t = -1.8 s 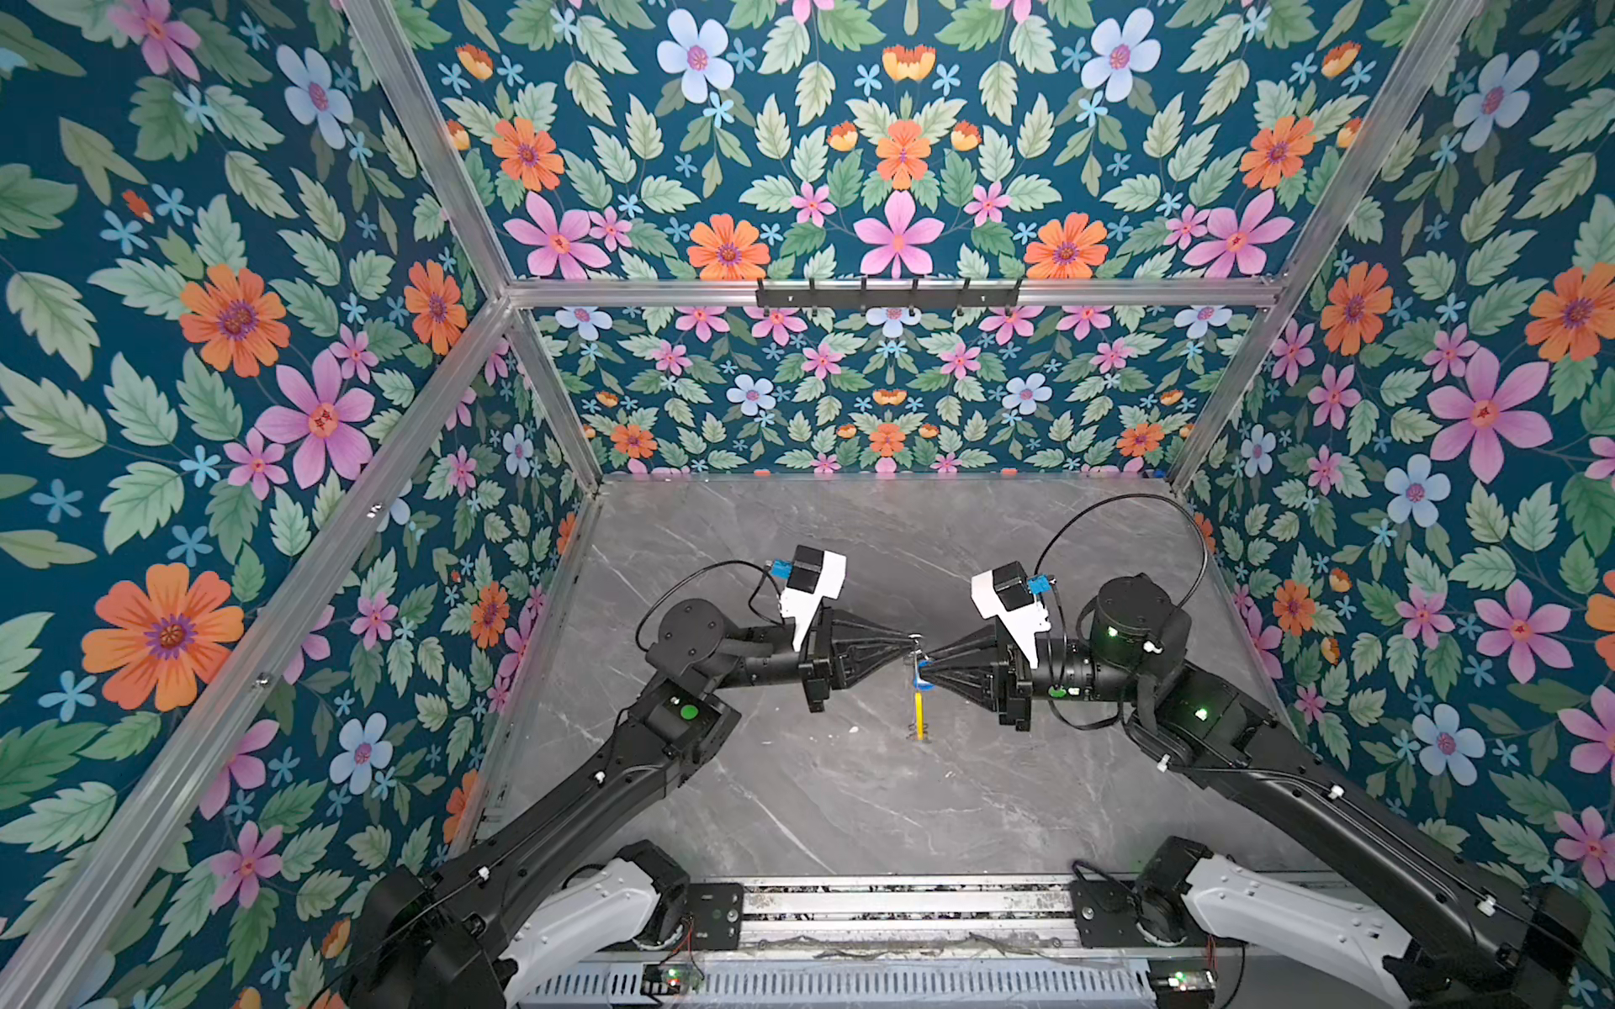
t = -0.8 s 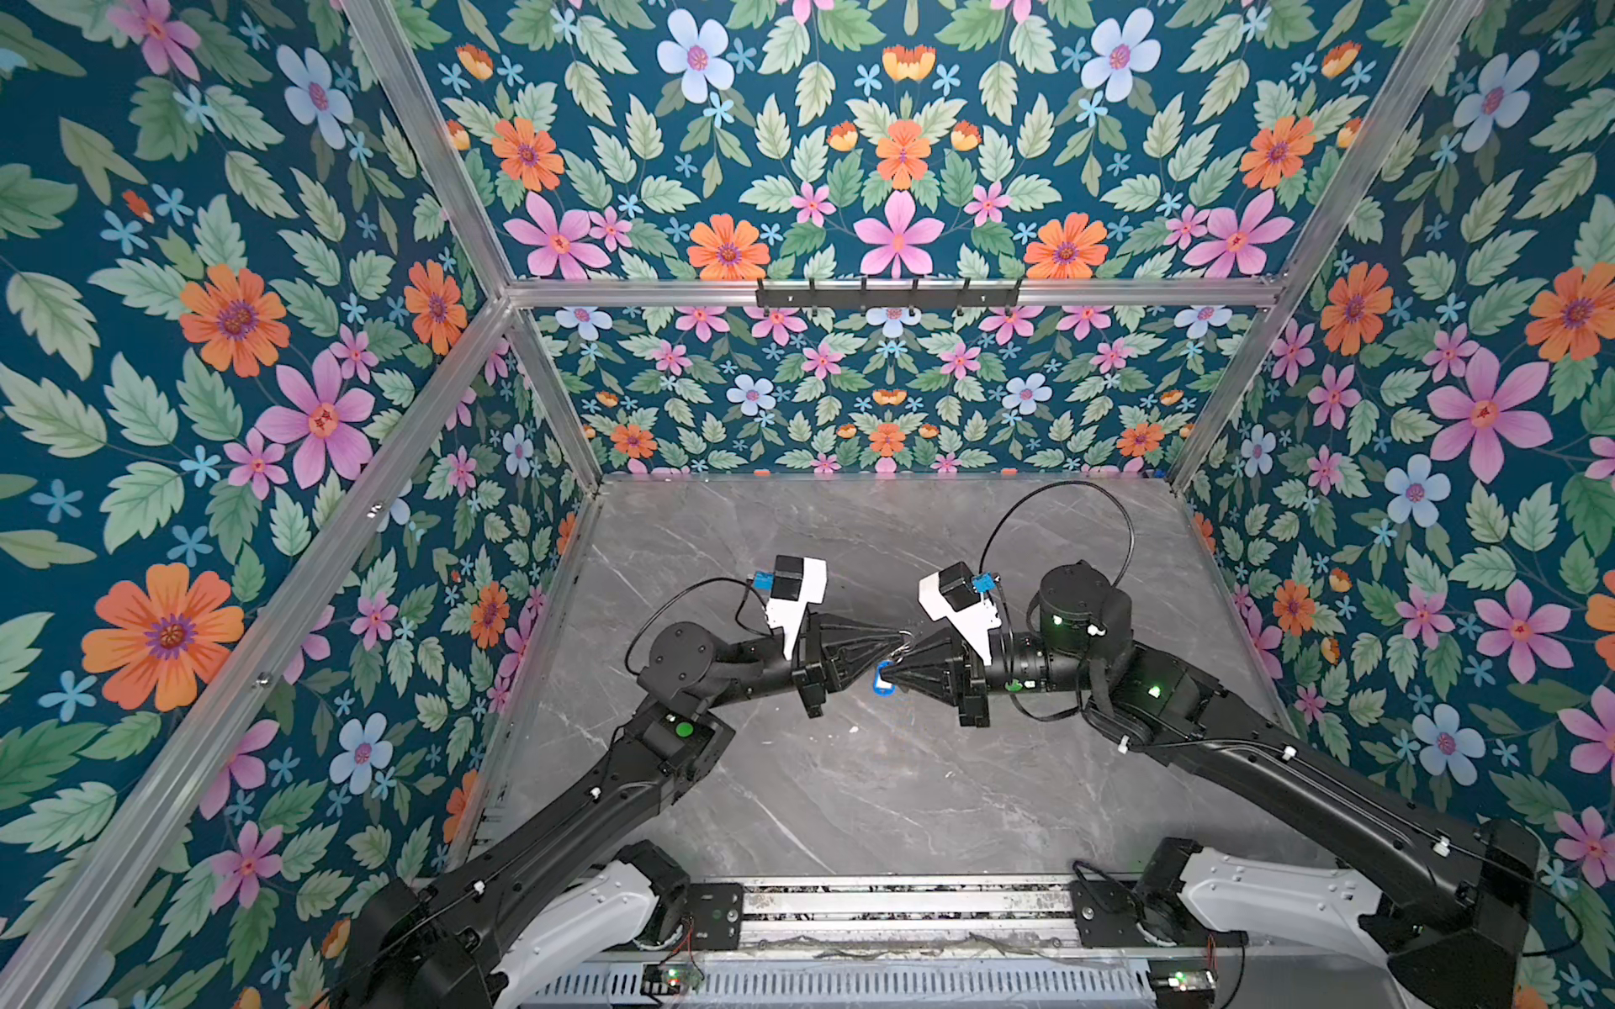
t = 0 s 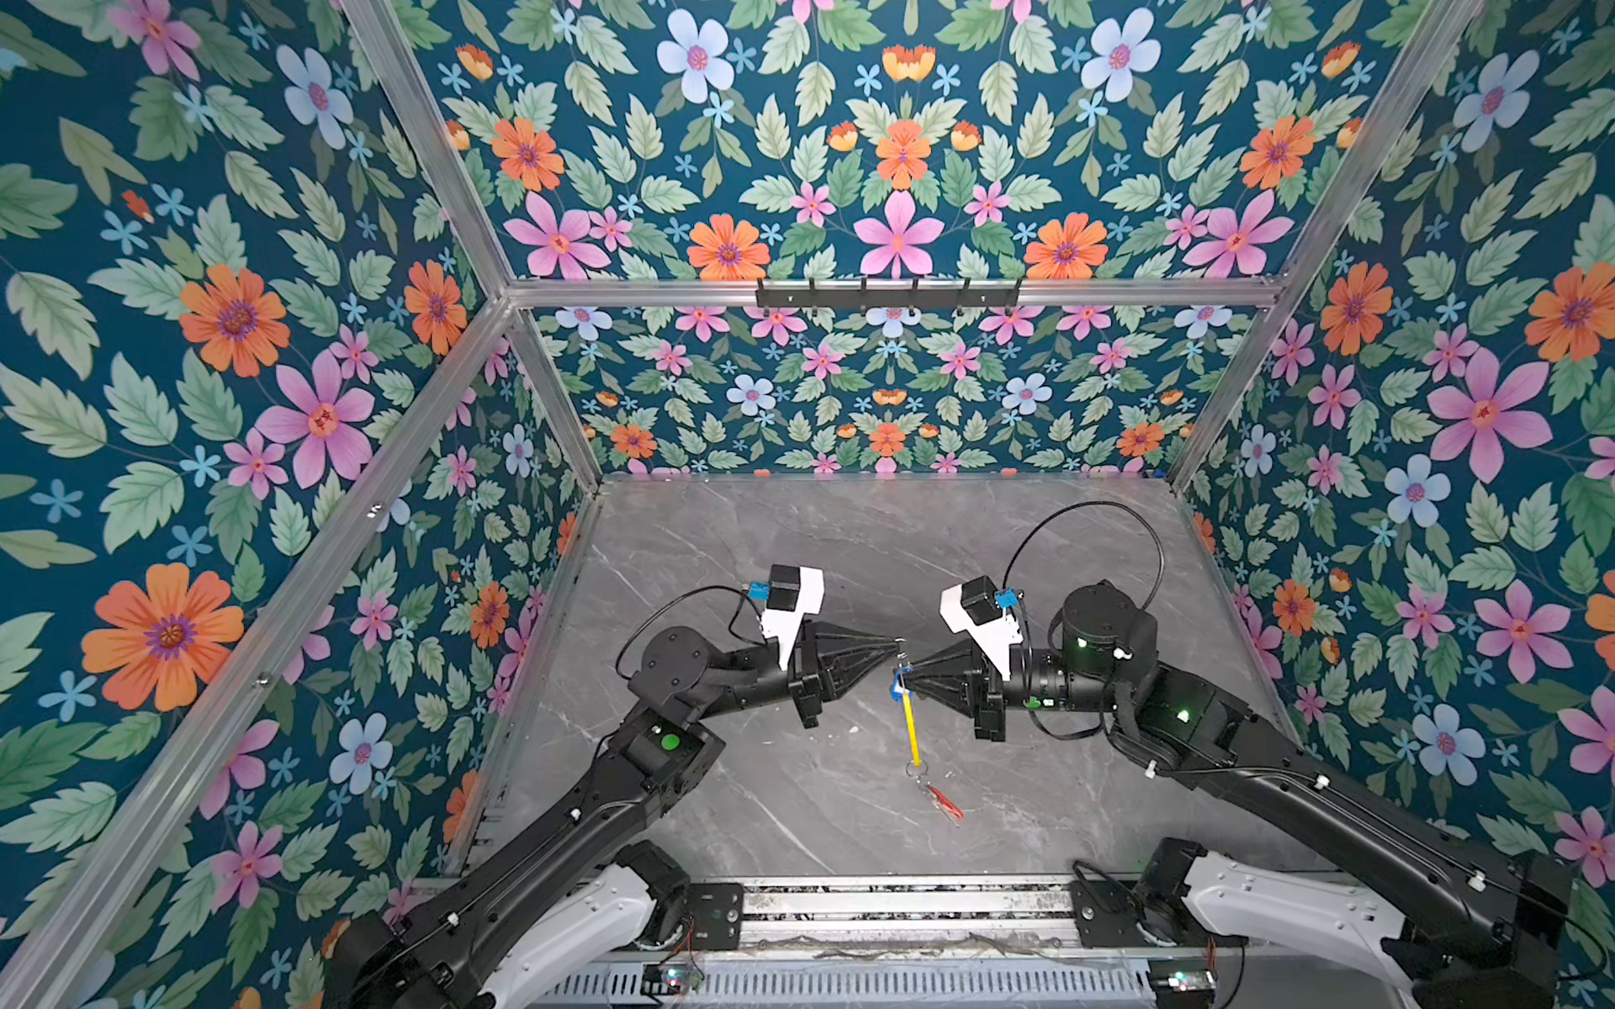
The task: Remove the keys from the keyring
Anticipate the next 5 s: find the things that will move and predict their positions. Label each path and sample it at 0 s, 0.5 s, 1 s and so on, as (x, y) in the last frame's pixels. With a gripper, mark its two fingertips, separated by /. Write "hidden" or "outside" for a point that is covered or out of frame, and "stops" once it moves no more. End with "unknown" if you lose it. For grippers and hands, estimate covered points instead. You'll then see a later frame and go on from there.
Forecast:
large metal keyring with yellow sleeve: (906, 711) (898, 705) (894, 698) (892, 687) (886, 684) (888, 674) (888, 689) (891, 679) (906, 686) (908, 700) (904, 706)
key with red tag: (941, 797) (924, 791) (910, 783) (888, 752) (883, 744) (883, 709) (883, 762) (891, 721) (906, 727) (906, 755) (899, 766)
robot's right gripper: (900, 679)/(901, 678) (906, 691)/(910, 671) (920, 637)/(921, 611) (904, 634)/(903, 617) (900, 640)/(899, 628) (901, 637)/(900, 627) (896, 633)/(896, 631) (899, 632)/(899, 631) (907, 646)/(907, 645) stops

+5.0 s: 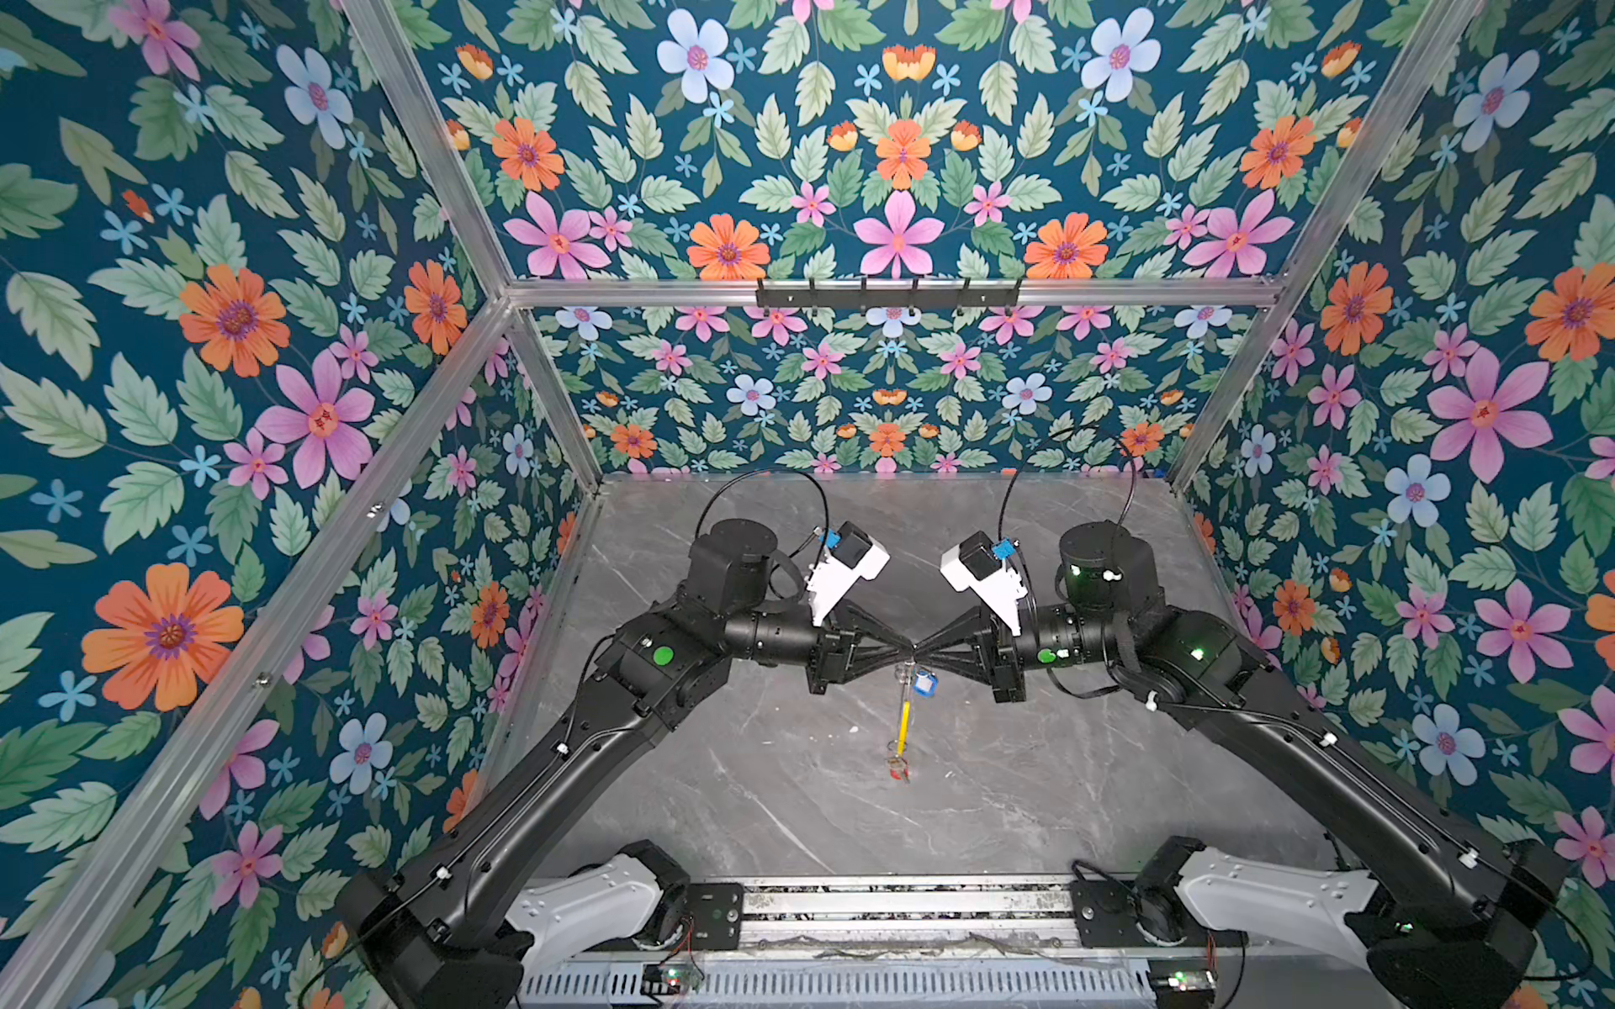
large metal keyring with yellow sleeve: (903, 706) (908, 697) (893, 674) (900, 678) (890, 674) (901, 663) (877, 674) (849, 669) stops
key with blue tag: (924, 681) (919, 686) (899, 660) (902, 649) (899, 646) (892, 648) (875, 653) (862, 660) (878, 673) (915, 669) (937, 710)
key with red tag: (898, 767) (903, 733) (884, 712) (898, 744) (872, 727) (896, 698) (883, 735) (813, 737) (866, 730) stops
robot's left gripper: (912, 649)/(914, 654) (907, 655)/(907, 655) (890, 633)/(891, 634) (891, 624)/(891, 624) (891, 624)/(891, 624) (884, 619)/(884, 619) (878, 617)/(878, 617) (877, 618)/(877, 618) (873, 618)/(873, 618) (850, 616)/(850, 616) (845, 618)/(845, 618)
robot's right gripper: (915, 654)/(915, 653) (913, 653)/(913, 650) (928, 658)/(937, 628) (905, 661)/(915, 627) (898, 645)/(903, 629) (898, 642)/(898, 640) (883, 652)/(883, 650) (866, 656)/(867, 654) (864, 670)/(865, 668) (922, 660)/(923, 658) (943, 711)/(943, 710)

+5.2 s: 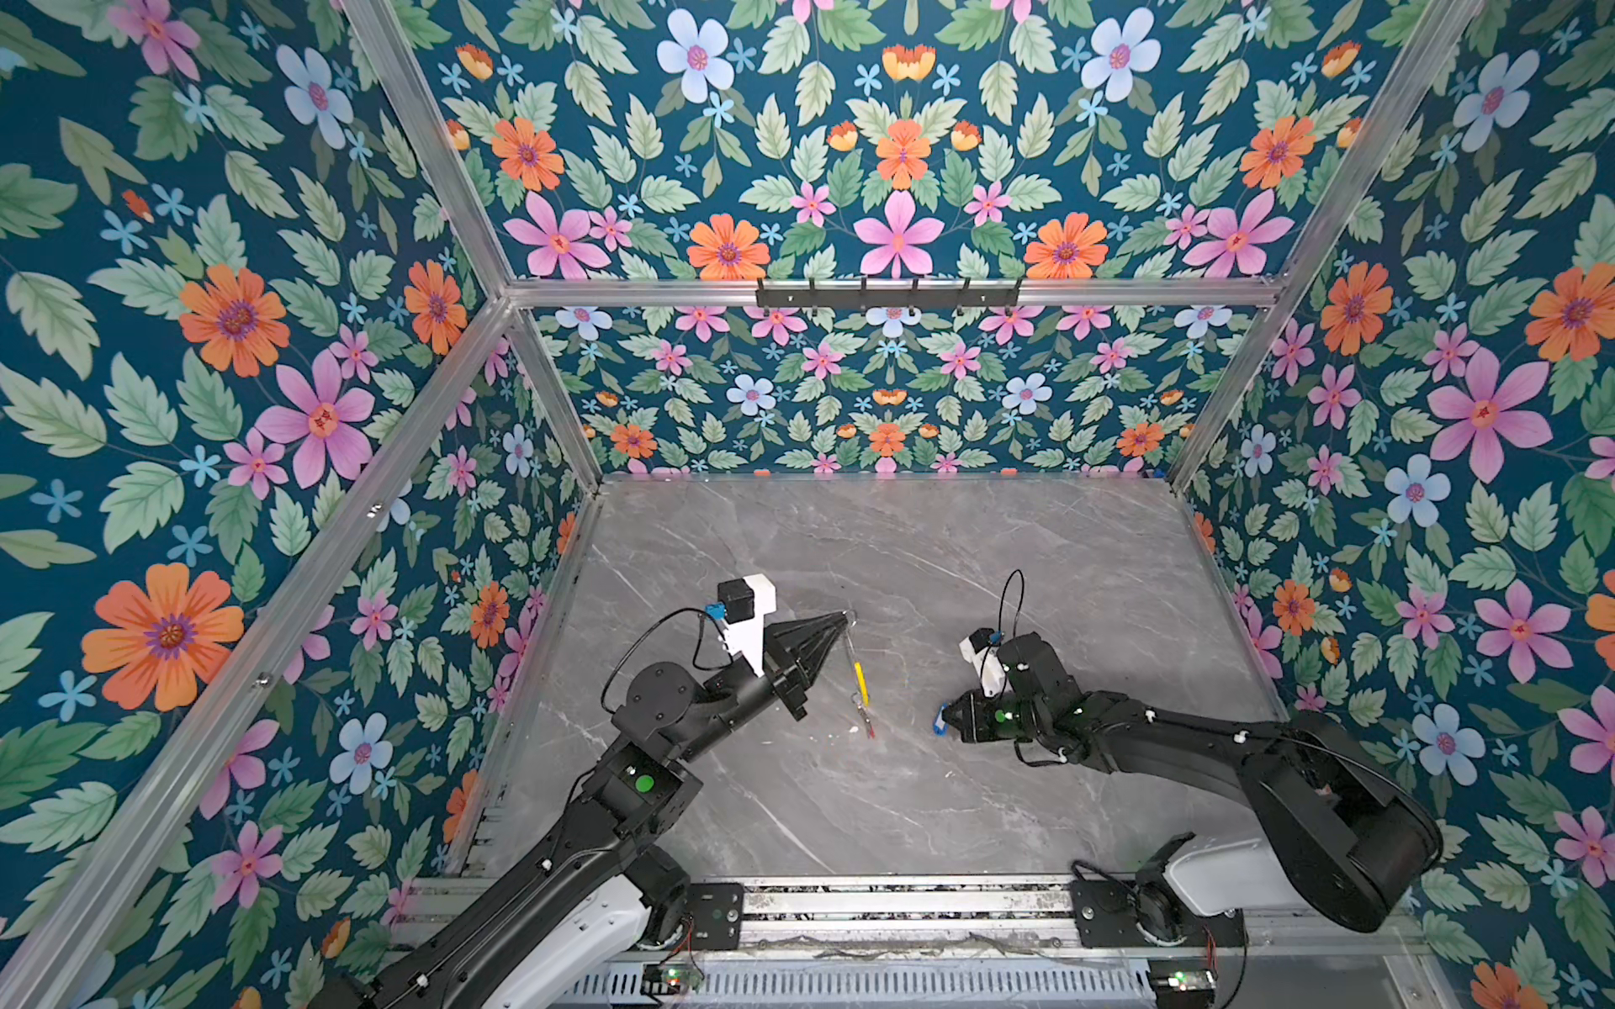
large metal keyring with yellow sleeve: (855, 666) (850, 663) (855, 650) (860, 636) (883, 636) (910, 645) (900, 654) (891, 617) (865, 568) stops
key with red tag: (865, 724) (863, 709) (856, 684) (849, 658) (873, 708) (901, 725) (889, 719) (898, 683) (887, 635) (897, 654) (895, 652)
robot's left gripper: (845, 618)/(845, 618) (845, 614)/(845, 614) (849, 597)/(850, 597) (853, 591)/(853, 591) (834, 587)/(859, 609) (867, 620)/(885, 645) (896, 648)/(896, 649) (874, 601)/(876, 602) (850, 561)/(853, 562) stops
robot's right gripper: (945, 716)/(946, 716) (930, 675)/(953, 670) (860, 666)/(883, 636) (862, 645)/(871, 635) (906, 635)/(907, 633) (933, 665)/(933, 663) (925, 657)/(926, 656) (940, 646)/(954, 625) (909, 656)/(926, 636) (890, 639)/(902, 623) (886, 634)/(891, 627)

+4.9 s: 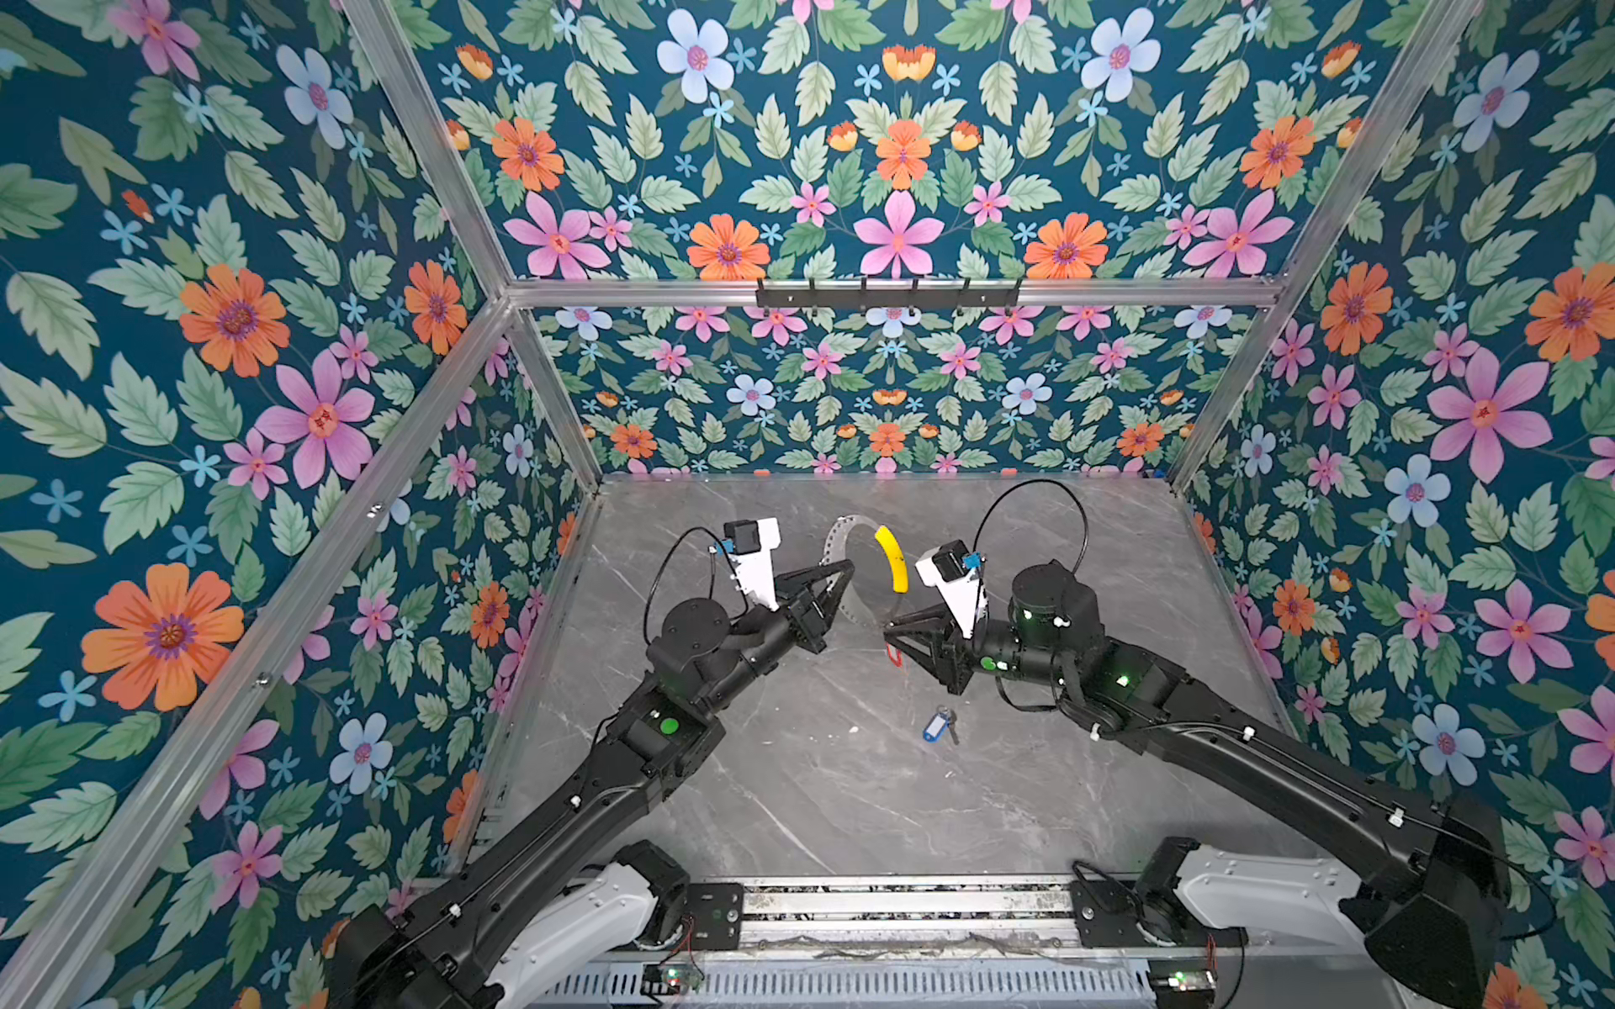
large metal keyring with yellow sleeve: (865, 573) (863, 573) (863, 575) (862, 575) (869, 593) (894, 631) (928, 680) (929, 686) (914, 664) (930, 682) (905, 648)
key with red tag: (893, 651) (897, 655) (890, 648) (899, 644) (905, 643) (916, 648) (948, 702) (936, 699) (924, 685) (928, 680) (898, 656)
robot's left gripper: (849, 565)/(852, 565) (849, 566)/(852, 566) (848, 566)/(850, 566) (847, 568)/(849, 568) (838, 603)/(861, 607) (846, 634)/(866, 640) (903, 625)/(907, 638) (922, 647)/(922, 656) (927, 651)/(927, 655) (919, 642)/(919, 642) (888, 606)/(888, 606)
robot's right gripper: (886, 635)/(893, 626) (885, 634)/(889, 629) (889, 634)/(889, 633) (901, 632)/(901, 632) (915, 611)/(915, 610) (941, 606)/(942, 605) (943, 657)/(943, 656) (938, 664)/(938, 663) (933, 658)/(933, 657) (935, 645)/(939, 631) (916, 616)/(921, 599)

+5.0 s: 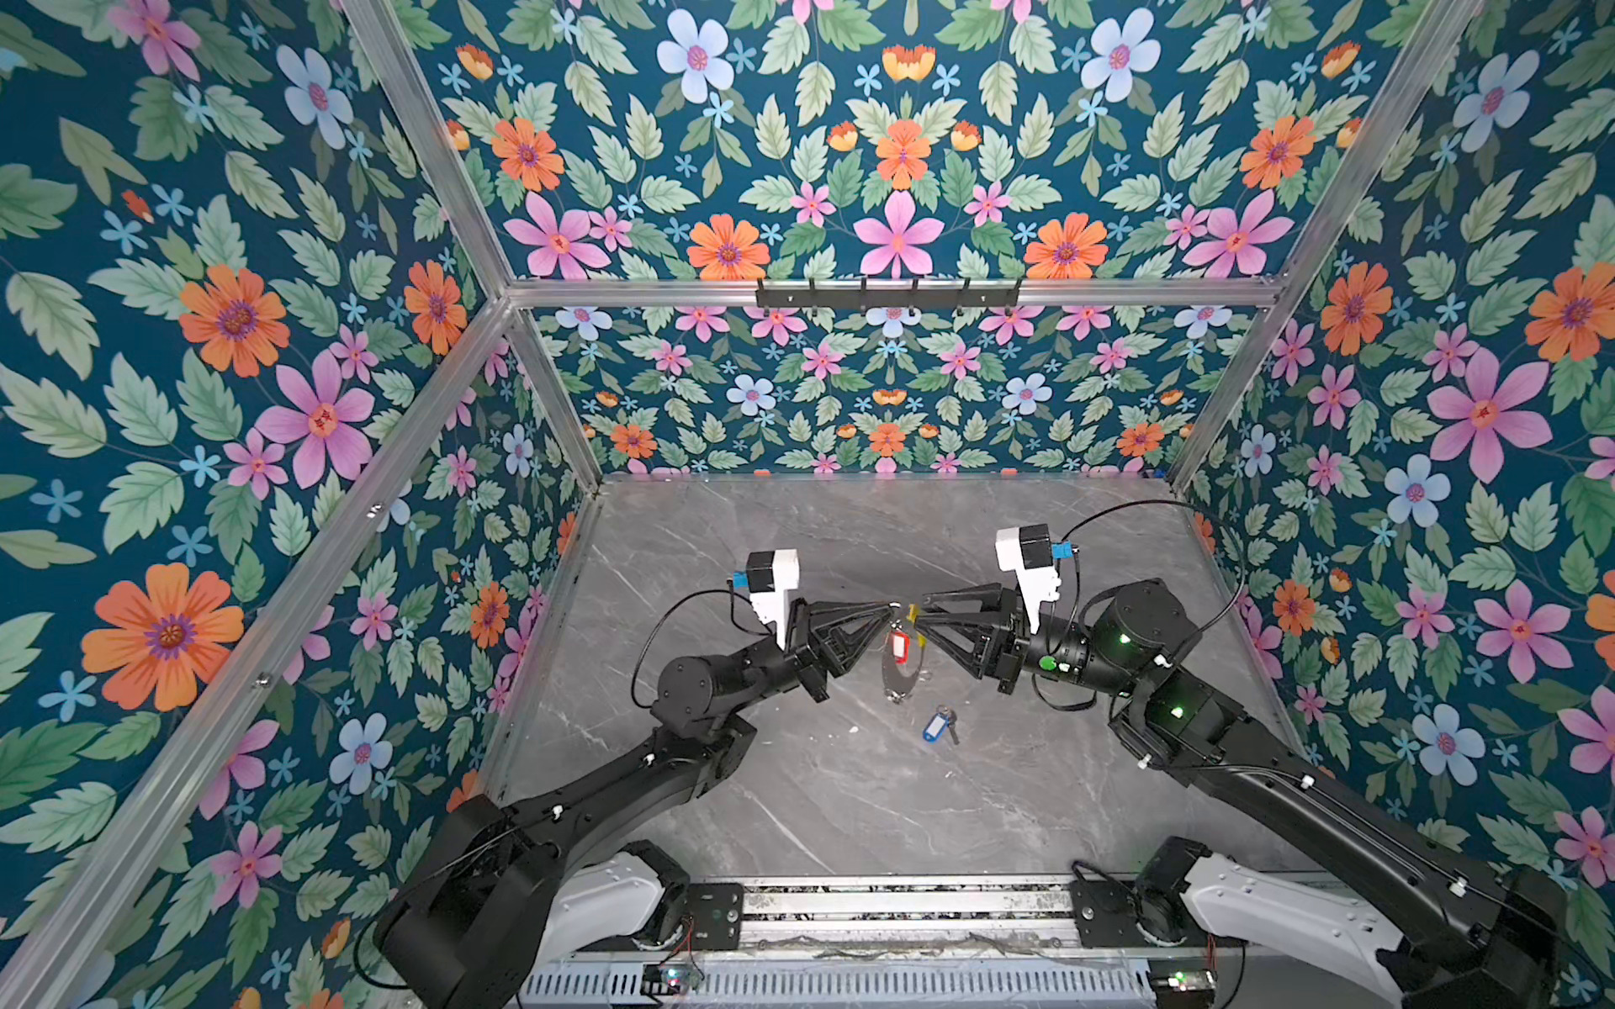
large metal keyring with yellow sleeve: (906, 648) (889, 644) (882, 637) (897, 648) (912, 683) (918, 702) (921, 708) (921, 704) (905, 682) (888, 662) (878, 659)
key with red tag: (898, 656) (887, 652) (882, 642) (895, 653) (911, 691) (918, 708) (921, 707) (921, 702) (905, 679) (893, 664) (882, 671)
robot's left gripper: (889, 607)/(889, 607) (876, 598)/(876, 598) (871, 597)/(871, 597) (865, 587)/(865, 605) (897, 600)/(900, 616) (912, 637)/(915, 654) (917, 661)/(917, 669) (918, 668)/(918, 671) (908, 657)/(908, 657) (882, 616)/(882, 617) (881, 634)/(881, 634)
robot's right gripper: (917, 618)/(923, 600) (886, 599)/(890, 586) (882, 601)/(883, 596) (895, 611)/(896, 610) (929, 656)/(929, 655) (933, 675)/(933, 674) (927, 668)/(927, 667) (925, 662)/(925, 661) (923, 660)/(931, 635) (899, 676)/(918, 639) (909, 658)/(924, 617)

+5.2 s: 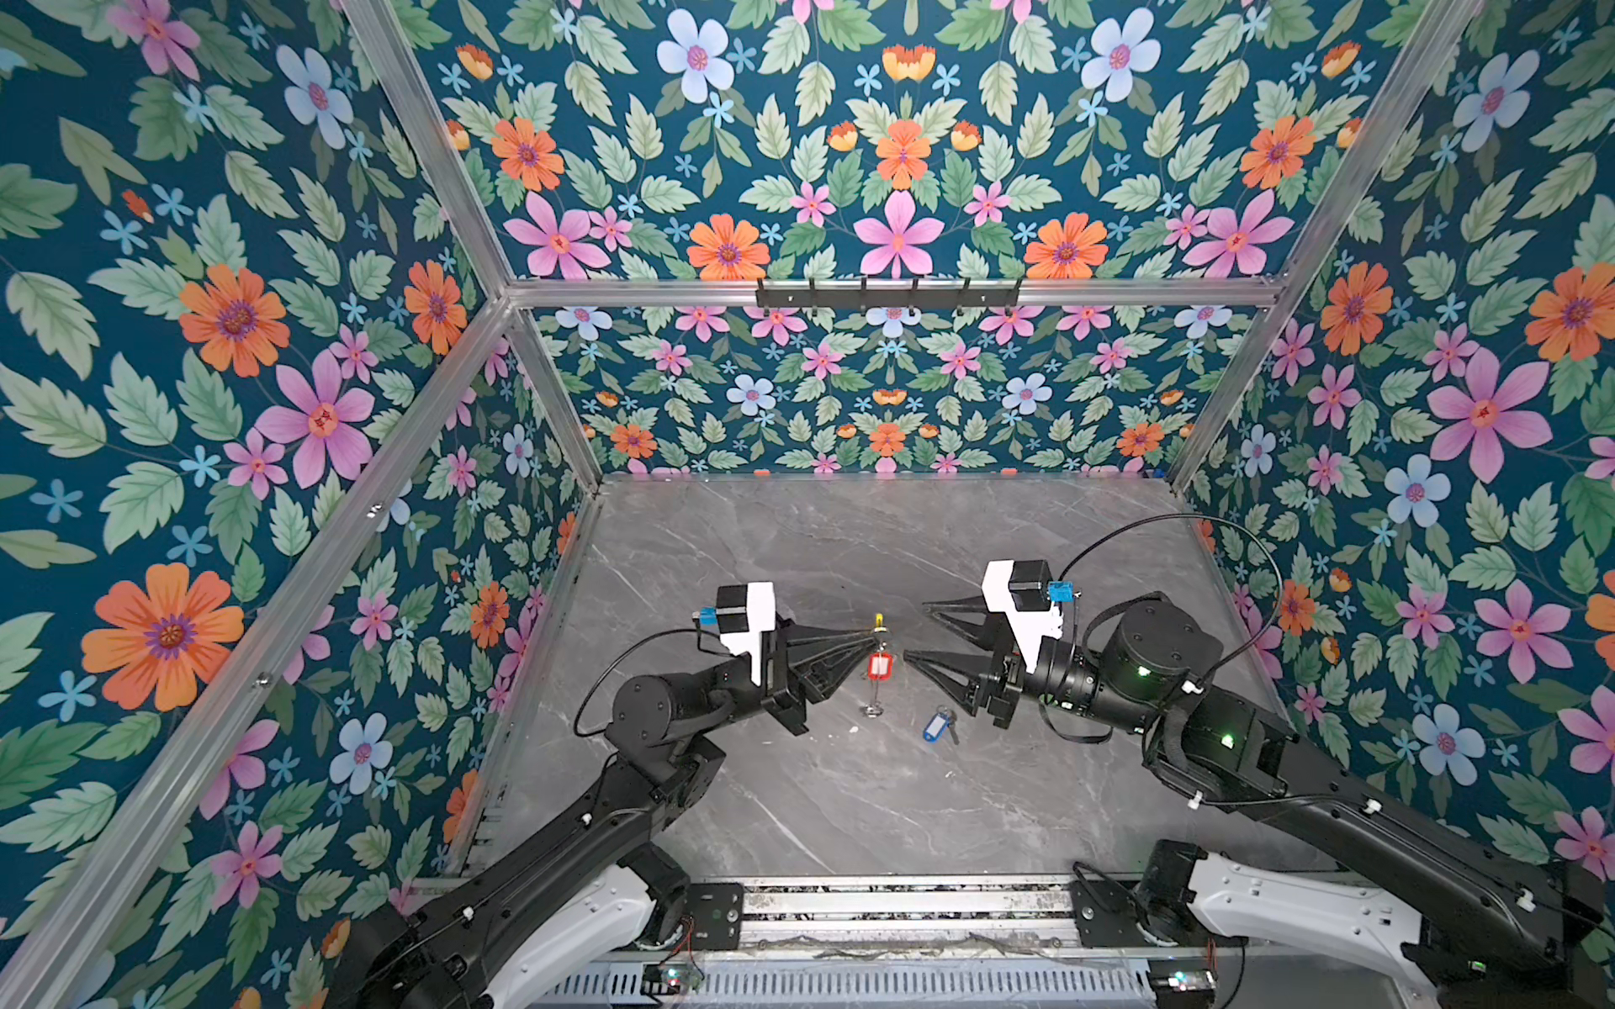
large metal keyring with yellow sleeve: (876, 661) (881, 672) (881, 676) (897, 685) (914, 695) (917, 699) (911, 699) (895, 673) stops
key with red tag: (878, 676) (878, 681) (878, 679) (896, 687) (914, 695) (918, 700) (913, 703) (897, 684) (885, 677) (881, 687) (883, 691)
robot's left gripper: (875, 637)/(875, 637) (872, 639)/(872, 639) (871, 637)/(871, 637) (868, 626)/(870, 643) (906, 635)/(908, 651) (914, 659)/(915, 669) (916, 665)/(916, 665) (895, 648)/(895, 648) stops
robot's right gripper: (906, 652)/(922, 611) (887, 633)/(894, 609) (879, 633)/(879, 631) (911, 606)/(911, 605) (927, 648)/(927, 648) (924, 654)/(924, 654) (918, 656)/(918, 655) (914, 652)/(923, 624) (906, 665)/(916, 632) (892, 680)/(894, 662) (887, 673)/(887, 671)

